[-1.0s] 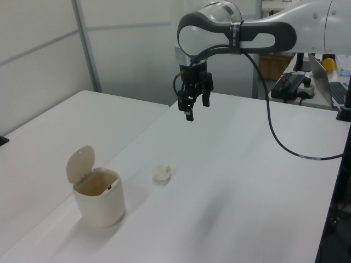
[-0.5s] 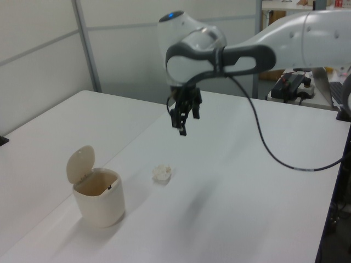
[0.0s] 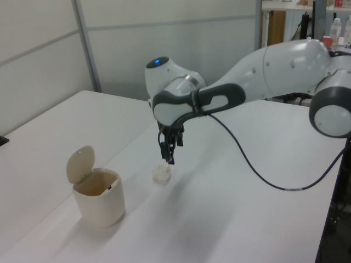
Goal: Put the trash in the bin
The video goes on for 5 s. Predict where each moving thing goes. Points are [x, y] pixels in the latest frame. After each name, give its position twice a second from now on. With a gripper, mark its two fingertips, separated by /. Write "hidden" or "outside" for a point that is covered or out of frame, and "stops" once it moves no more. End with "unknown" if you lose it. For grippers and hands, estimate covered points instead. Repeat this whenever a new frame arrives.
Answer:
crumpled white paper ball: [162, 173] [162, 173] [161, 173] [151, 161] [123, 163] [96, 180] hidden hidden hidden hidden hidden
gripper: [180, 147]/[172, 163] [170, 165]/[164, 177] [163, 173]/[161, 176] [154, 161]/[154, 162] [125, 161]/[124, 161] [99, 167]/[94, 173] [133, 147]/[121, 158] [194, 107]/[181, 118] [213, 97]/[200, 109] [212, 97]/[197, 110] [211, 99]/[197, 112]

